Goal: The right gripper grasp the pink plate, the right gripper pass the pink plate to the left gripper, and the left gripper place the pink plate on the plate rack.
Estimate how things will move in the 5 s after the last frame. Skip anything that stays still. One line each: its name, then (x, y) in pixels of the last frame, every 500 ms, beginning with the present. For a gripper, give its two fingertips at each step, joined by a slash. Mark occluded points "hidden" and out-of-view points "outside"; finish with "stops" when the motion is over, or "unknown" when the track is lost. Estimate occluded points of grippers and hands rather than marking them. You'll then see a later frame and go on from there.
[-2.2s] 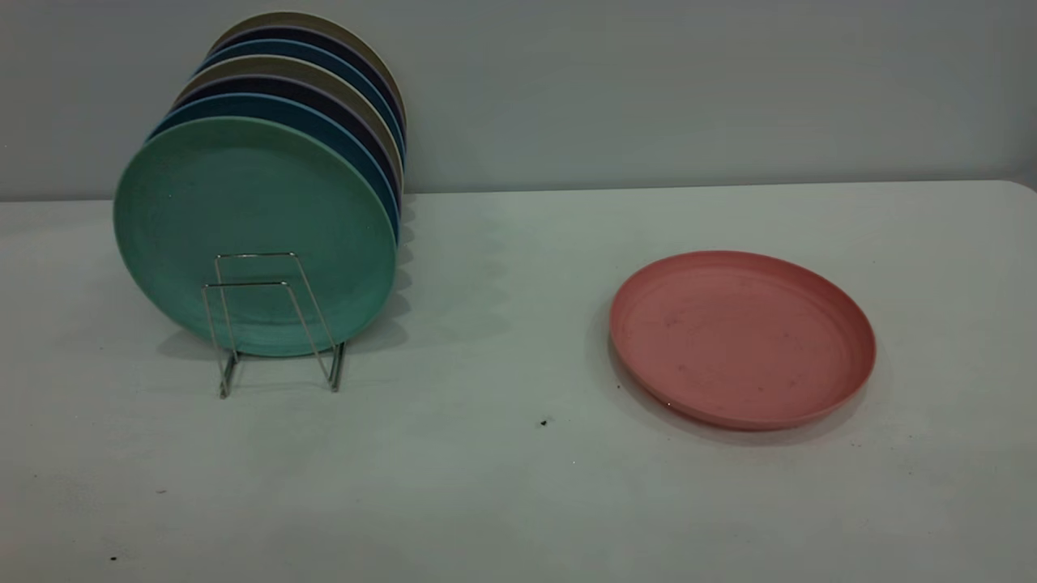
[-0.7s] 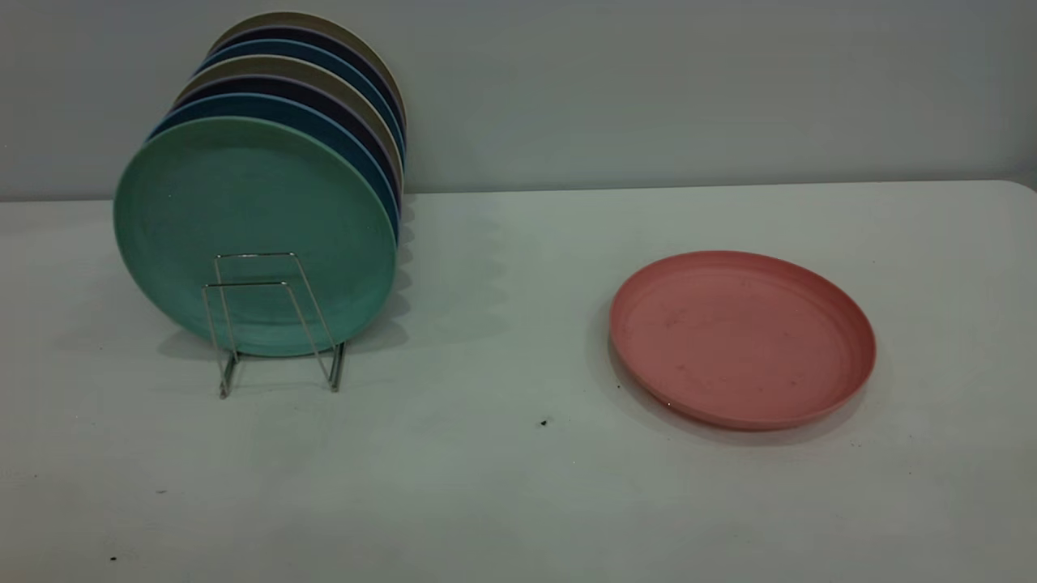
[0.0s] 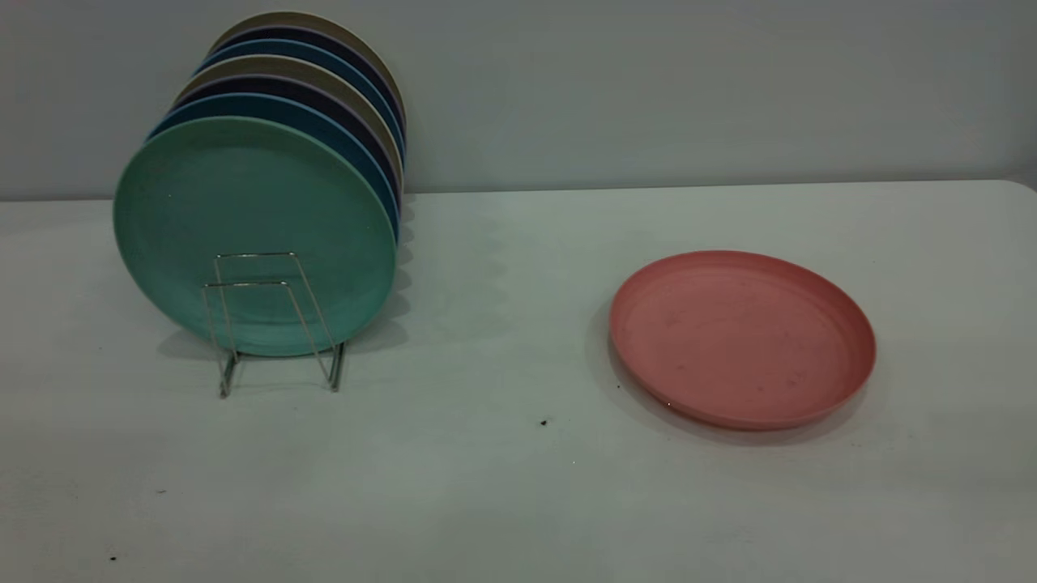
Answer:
pink plate: (742, 338) (742, 338) (742, 338) (742, 338) (742, 338) (736, 336) (711, 321) (639, 308) (527, 316) (435, 328) (383, 333)
robot's left gripper: outside outside outside/(20, 77) outside/(20, 79) outside/(20, 79) outside/(20, 83) outside/(40, 100) (186, 205)/(237, 166) (274, 258)/(318, 219) (288, 260)/(325, 225) (296, 257)/(308, 246)
robot's right gripper: outside (991, 170)/(1033, 180) (919, 198)/(947, 220) (903, 284)/(931, 302) (860, 333)/(886, 353) (842, 352)/(847, 356) (820, 334)/(821, 335) (738, 316)/(739, 317) (646, 317)/(647, 319) (555, 329)/(556, 330) (525, 320)/(527, 323)

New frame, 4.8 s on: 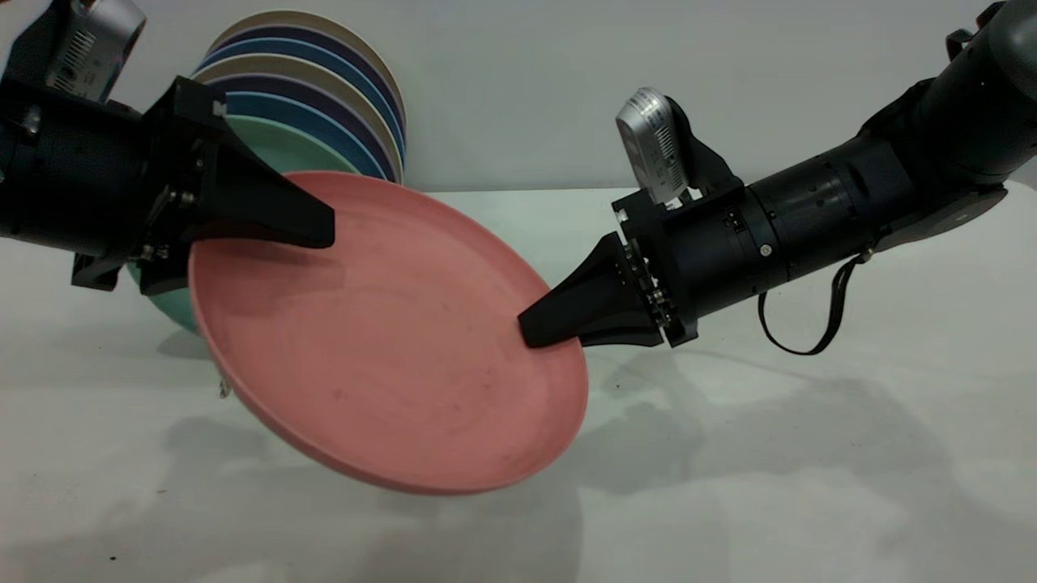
pink plate: (389, 332) (377, 334) (355, 347) (342, 316) (295, 268) (221, 207) (160, 152) (165, 133) (184, 134) (204, 154) (206, 177)
robot's left gripper: (297, 259)/(328, 227) (294, 258)/(305, 250) (274, 265)/(284, 260) (289, 233)/(297, 234) (296, 92)/(299, 102) (222, 64)/(220, 78) (170, 12)/(168, 25) (202, 20)/(200, 31) (222, 3)/(220, 14) (239, 45)/(238, 55) (241, 62)/(240, 72)
robot's right gripper: (528, 331)/(529, 332) (517, 304)/(527, 319) (577, 213)/(607, 272) (754, 275)/(784, 305) (849, 337)/(885, 355) (864, 346)/(903, 361) stops

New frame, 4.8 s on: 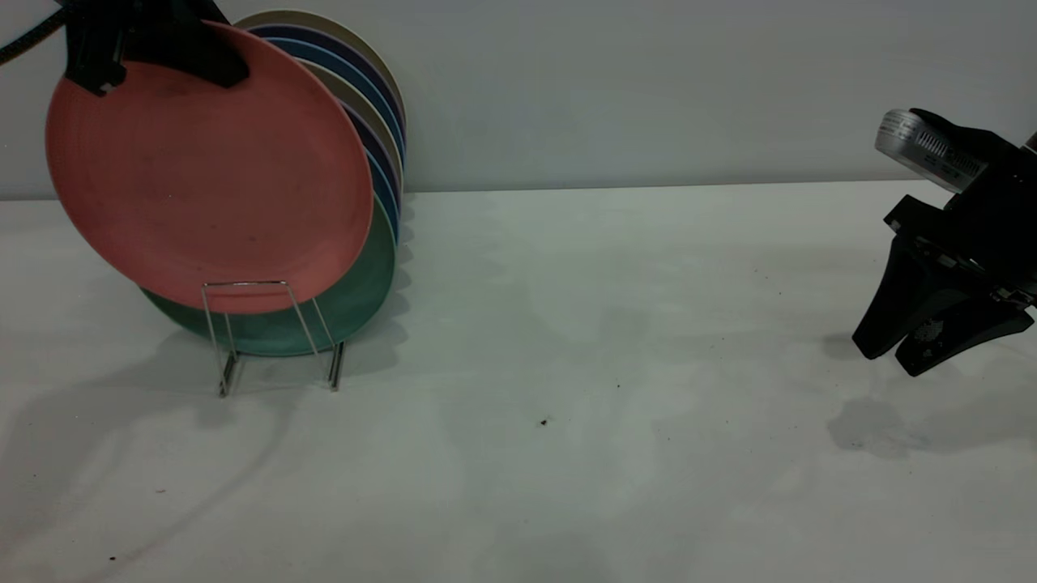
pink plate: (209, 167) (203, 189) (217, 226) (245, 264) stops
robot's left gripper: (243, 59)/(242, 69) (228, 73)/(225, 88) (230, 84)/(224, 109) (189, 146)/(184, 165) (67, 148)/(108, 143) outside outside outside outside outside outside
robot's right gripper: (863, 347)/(902, 363) (864, 347)/(902, 363) (864, 347)/(902, 363) (863, 347)/(902, 364) (946, 343)/(997, 340) (1025, 146)/outside outside outside outside outside outside

